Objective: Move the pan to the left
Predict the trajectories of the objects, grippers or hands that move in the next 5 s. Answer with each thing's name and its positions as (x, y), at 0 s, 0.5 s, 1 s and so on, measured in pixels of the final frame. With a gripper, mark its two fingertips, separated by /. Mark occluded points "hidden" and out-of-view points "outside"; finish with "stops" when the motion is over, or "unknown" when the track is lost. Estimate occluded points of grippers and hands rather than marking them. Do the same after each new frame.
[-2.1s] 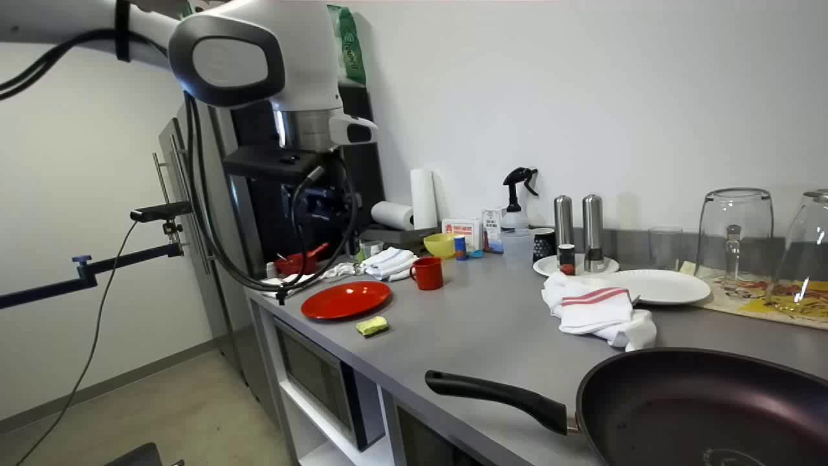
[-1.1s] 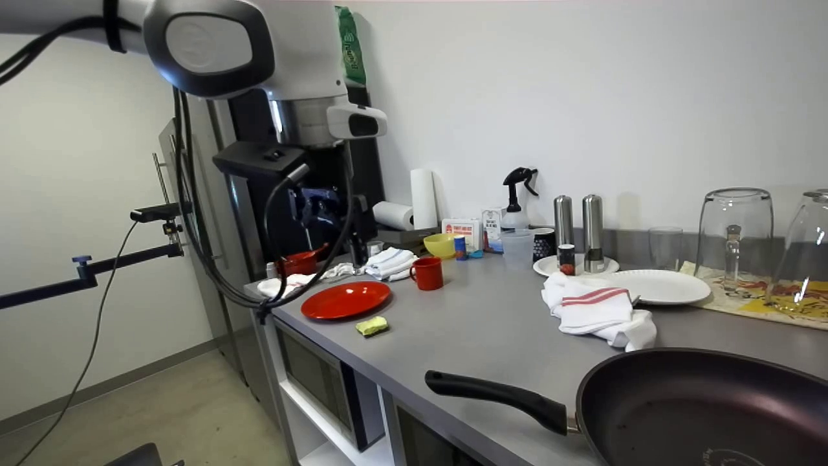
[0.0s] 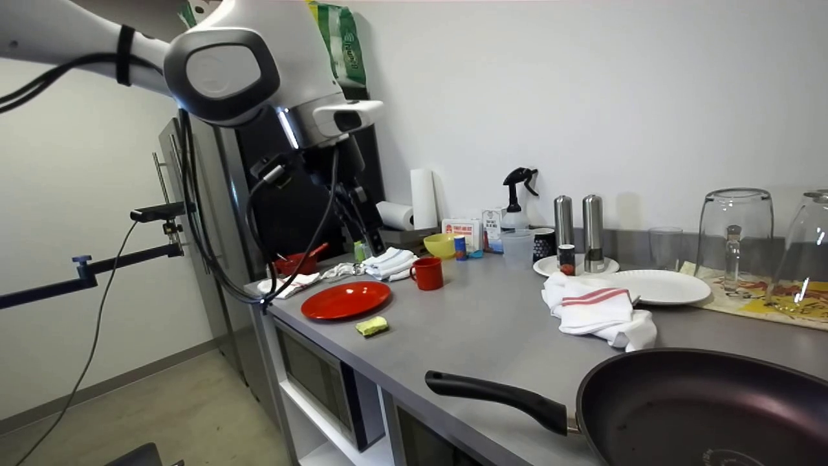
gripper: (381, 254)/(361, 242) (384, 295)/(377, 274) (387, 318)/(394, 287) (393, 328)/(410, 291) (400, 358)/(418, 319) (409, 364)/(424, 326) (420, 365)/(431, 331) stops

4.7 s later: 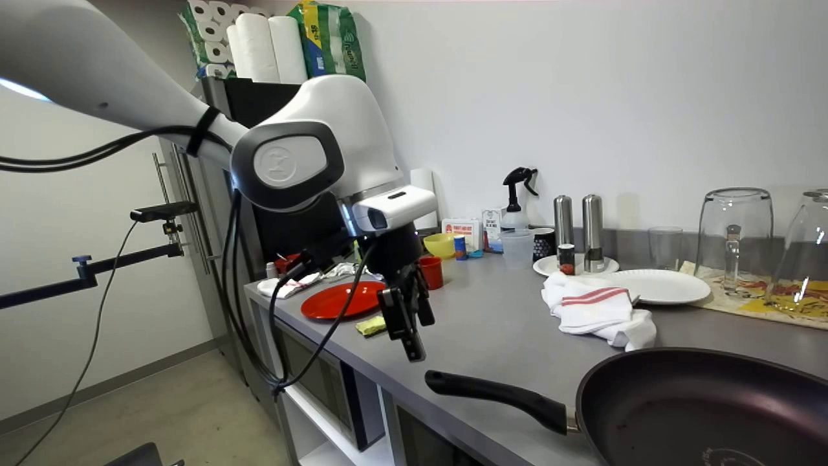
black frying pan: (692, 413) (692, 413) (692, 413) (692, 413) (692, 413) (692, 414) (693, 415) (696, 418) (703, 417) (712, 416) (712, 416)
gripper: (421, 361)/(430, 328) (425, 371)/(435, 336) (456, 400)/(471, 360) (487, 411)/(506, 368) (510, 419)/(528, 375) (531, 440)/(547, 393) (543, 432)/(551, 409) (544, 427)/(550, 406) (551, 419)/(557, 399) (572, 340)/(571, 322) (558, 326)/(558, 309)

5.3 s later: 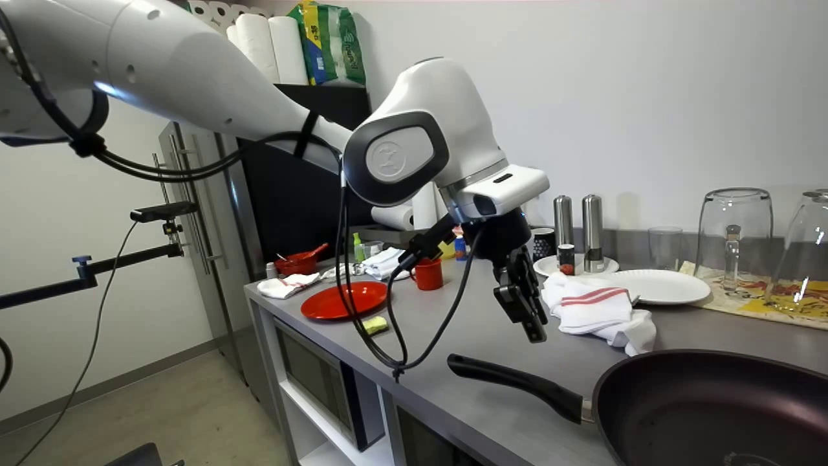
black frying pan: (712, 416) (712, 416) (712, 416) (712, 416) (712, 416) (712, 416) (714, 417) (718, 418) (730, 409) (741, 374) (730, 356)
gripper: (542, 343)/(543, 326) (519, 358)/(523, 344) (511, 373)/(518, 345) (509, 405)/(521, 367) (522, 415)/(534, 375) (533, 423)/(546, 379) (544, 419)/(551, 394) (551, 417)/(555, 399) (570, 407)/(572, 389) (599, 352)/(595, 336) (594, 325)/(589, 310)

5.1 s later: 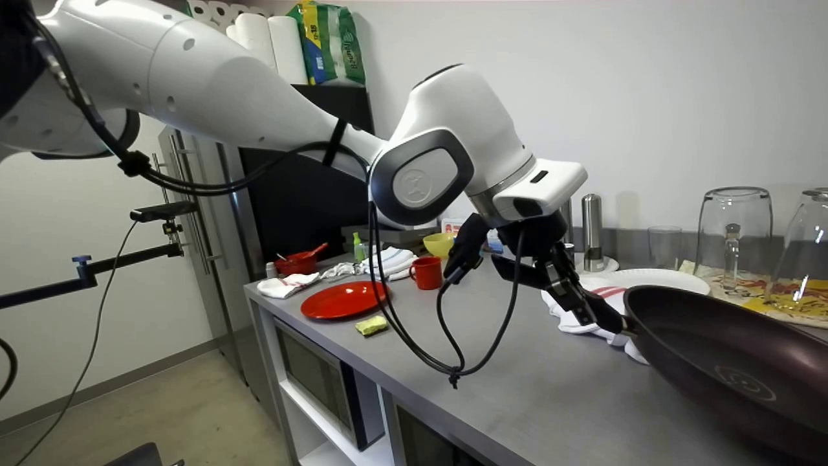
black frying pan: (728, 353) (714, 323) (699, 293) (626, 249) (578, 240) (536, 259) (497, 270) (461, 288) (460, 283) (471, 270) (466, 272)
gripper: (591, 324)/(586, 309) (577, 316)/(572, 302) (568, 270)/(561, 258) (524, 239)/(514, 232) (494, 238)/(482, 231) (464, 256)/(452, 248) (424, 260)/(411, 251) (399, 282)/(384, 274) (402, 276)/(388, 268) (413, 271)/(399, 264) (410, 289)/(396, 282)

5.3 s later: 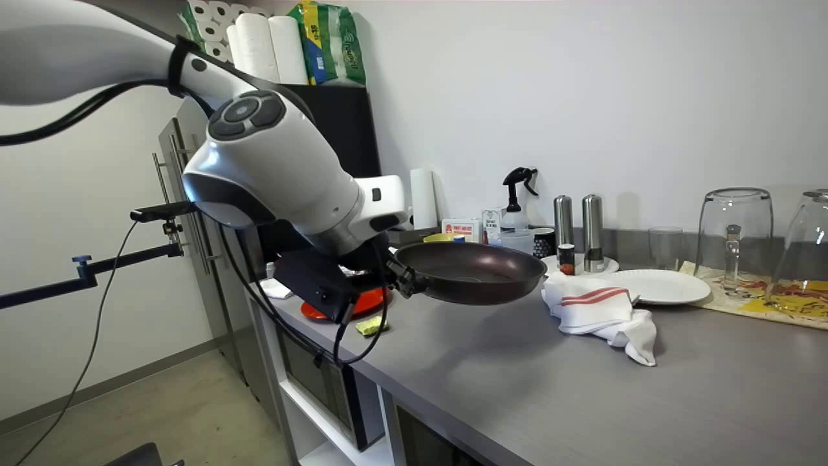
black frying pan: (463, 273) (455, 286) (451, 303) (447, 311) stops
gripper: (409, 296)/(395, 288) (404, 313)/(390, 306) (404, 334)/(390, 327) (403, 347)/(387, 340) (406, 350)/(391, 344) (413, 352)/(397, 346) (419, 363)/(404, 356) (430, 360)/(403, 349) (436, 322)/(391, 313) (431, 284)/(385, 287) (427, 301)/(378, 311)

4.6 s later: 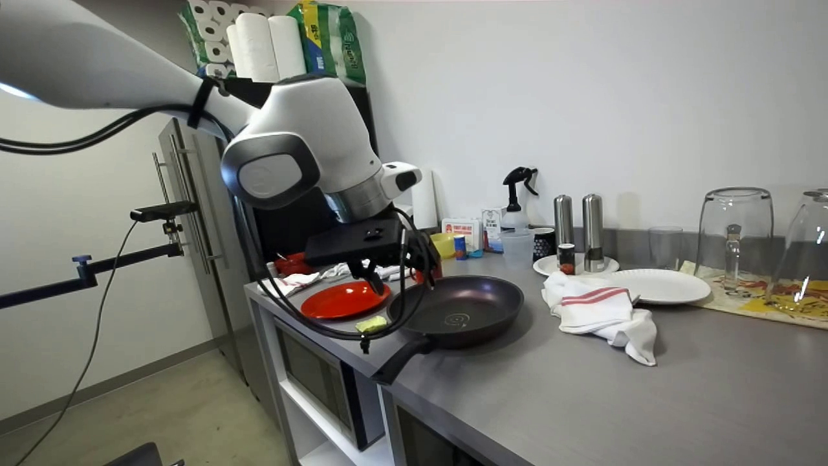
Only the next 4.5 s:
gripper: (431, 289)/(385, 294) (425, 302)/(375, 312) (419, 292)/(374, 297) (419, 290)/(383, 290) (401, 305)/(368, 301) (378, 310)/(347, 302) (371, 309)/(341, 300) stops

